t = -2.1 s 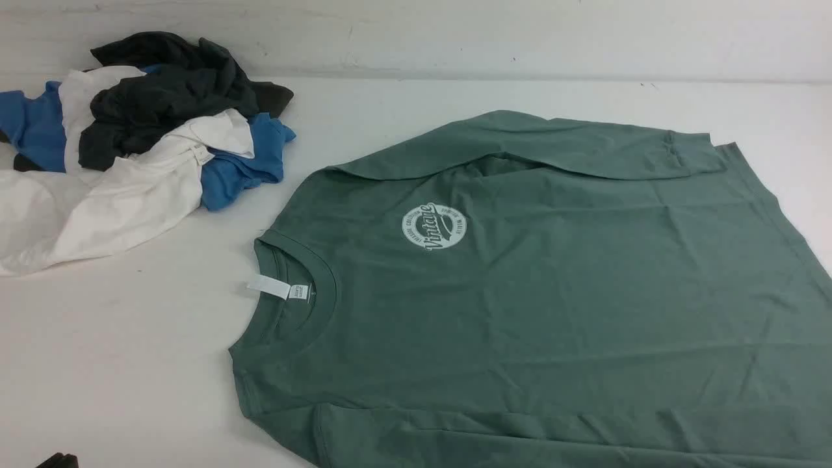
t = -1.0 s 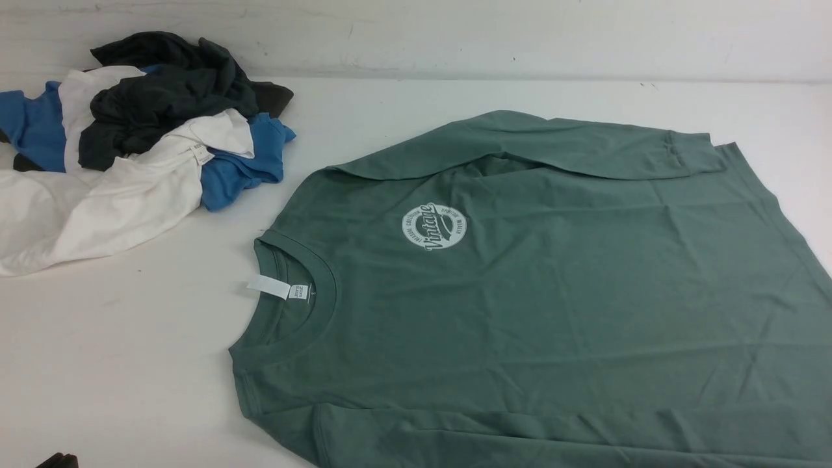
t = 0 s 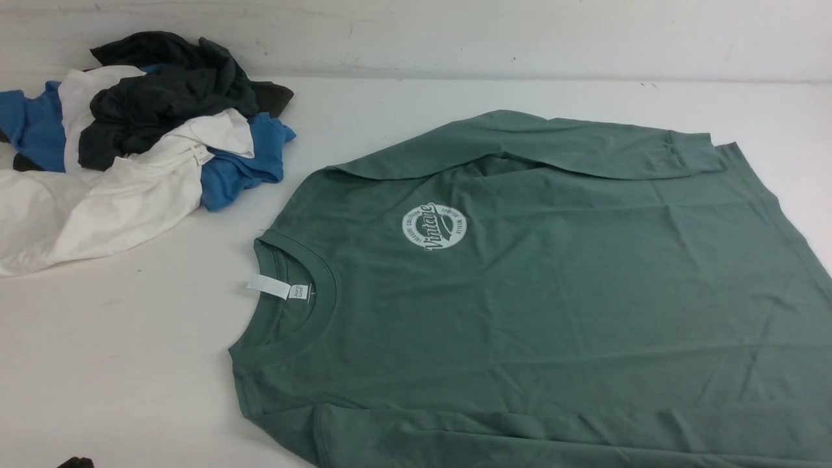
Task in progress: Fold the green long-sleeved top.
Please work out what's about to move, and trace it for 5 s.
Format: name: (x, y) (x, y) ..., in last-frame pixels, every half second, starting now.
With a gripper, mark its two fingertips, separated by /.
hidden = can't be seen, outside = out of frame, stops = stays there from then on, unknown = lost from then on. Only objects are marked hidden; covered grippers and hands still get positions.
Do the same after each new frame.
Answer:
green long-sleeved top: (554, 304) (554, 304) (554, 304) (554, 304) (554, 304) (554, 304) (563, 296) (576, 285) (572, 289) stops
robot's left gripper: outside (113, 436)/(113, 436) (71, 390)/(71, 390) (263, 421)/(263, 421) (273, 424)/(273, 424) (266, 413)/(266, 413) (256, 399)/(257, 399) (243, 288)/(243, 288) (269, 306)/(269, 306) (274, 312)/(274, 312) (275, 313)/(276, 313)
robot's right gripper: outside outside outside outside outside outside outside (818, 42)/(819, 42) (775, 155)/(817, 142) (690, 106)/(732, 114) (701, 152)/(737, 164)

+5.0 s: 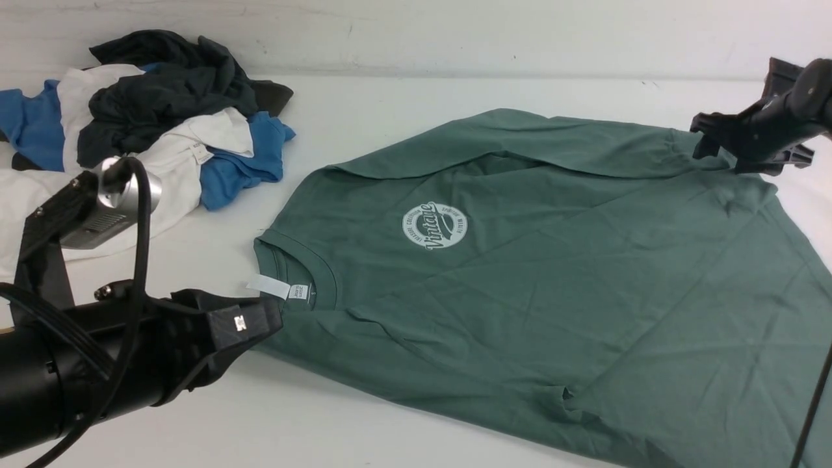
green long-sleeved top: (571, 291) (571, 291) (567, 291) (577, 293) (585, 301) (585, 307) (585, 307) (583, 308) (581, 309) (561, 310) (503, 312)
robot's left gripper: (275, 313)/(276, 313) (275, 313)/(276, 313) (276, 315)/(276, 315) (273, 311)/(273, 311) (260, 269)/(260, 269) (285, 270)/(285, 270) (222, 314)/(225, 314) (242, 367)/(271, 367) (266, 355)/(299, 352) (209, 356)/(210, 356) (163, 351)/(164, 351)
robot's right gripper: (701, 152)/(737, 164) (696, 149)/(726, 158) (707, 154)/(710, 155) (778, 43)/(780, 43) outside outside outside outside outside outside outside

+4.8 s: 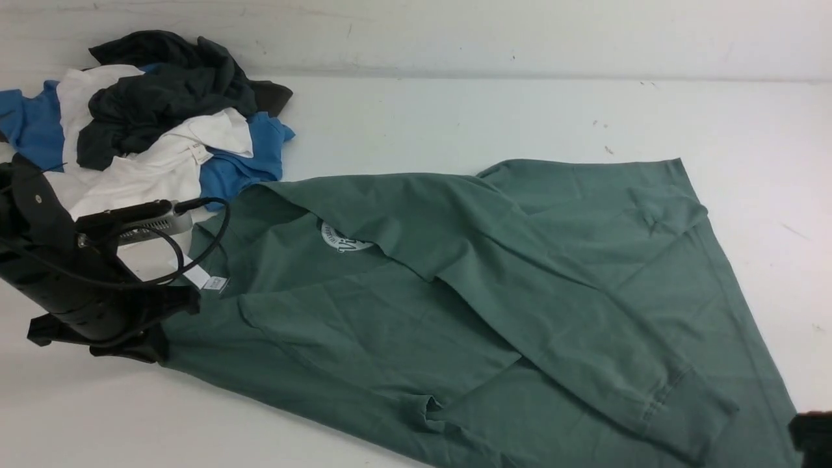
green long-sleeved top: (503, 312) (503, 312) (501, 317) (496, 323) (492, 326) (491, 326) (491, 326) (489, 349) (483, 330) (481, 284) (472, 248)
robot's left gripper: (163, 351)/(164, 351) (163, 351)/(164, 351) (154, 359)/(156, 359) (126, 382)/(144, 380) (185, 440)/(212, 442) (233, 420)/(264, 446) (239, 433)/(248, 443) outside (229, 373)/(230, 374) (256, 232)/(257, 232) (271, 204)/(272, 204)
robot's right gripper: outside outside outside outside outside outside outside outside outside (739, 218)/(745, 218) (668, 164)/(672, 164)

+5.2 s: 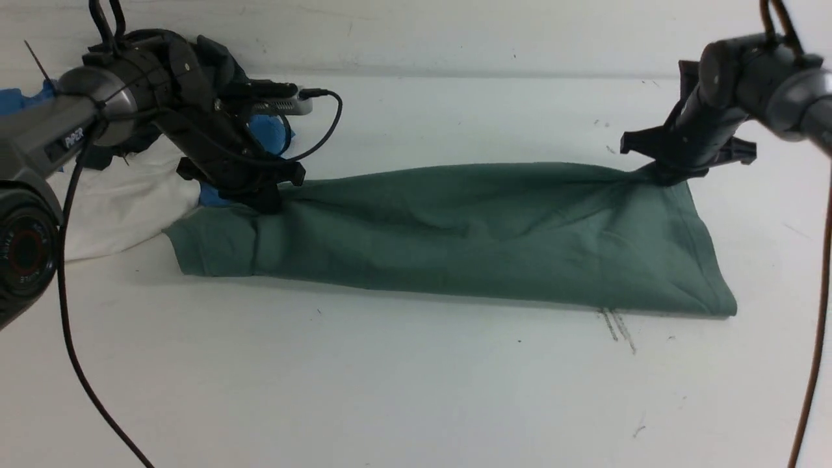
green long-sleeved top: (468, 237) (472, 237) (472, 237) (471, 236) (479, 235) (582, 252) (648, 246) (607, 232) (518, 232) (513, 228) (512, 227)
robot's left gripper: (276, 206)/(278, 207) (232, 139)/(264, 145) (236, 208)/(237, 208) (241, 256)/(241, 256) (243, 255)/(243, 255) (209, 157)/(209, 157) (220, 161)/(220, 161) (223, 175)/(223, 175) (223, 176)/(223, 176) (263, 170)/(263, 170) (418, 266)/(418, 266)
robot's right gripper: (662, 178)/(667, 179) (685, 133)/(724, 130) (697, 104)/(700, 103) (671, 229)/(701, 231) (658, 231)/(691, 234) outside outside (602, 127)/(608, 130) (422, 176)/(439, 188) (477, 75)/(496, 83) (616, 78)/(616, 78)

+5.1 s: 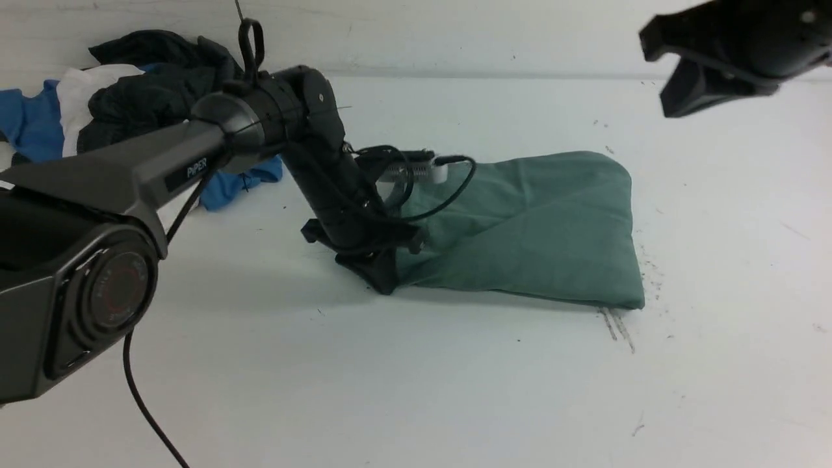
robot's left gripper: (394, 289)/(394, 289) (347, 155)/(347, 155) (345, 135)/(345, 135) (345, 135)/(345, 135) (345, 135)/(345, 135) (310, 120)/(310, 120) (92, 346)/(92, 346) outside (21, 421)/(21, 421) (48, 461)/(48, 462) (26, 466)/(26, 466)
robot's right gripper: (669, 102)/(669, 102) outside outside outside outside outside stops

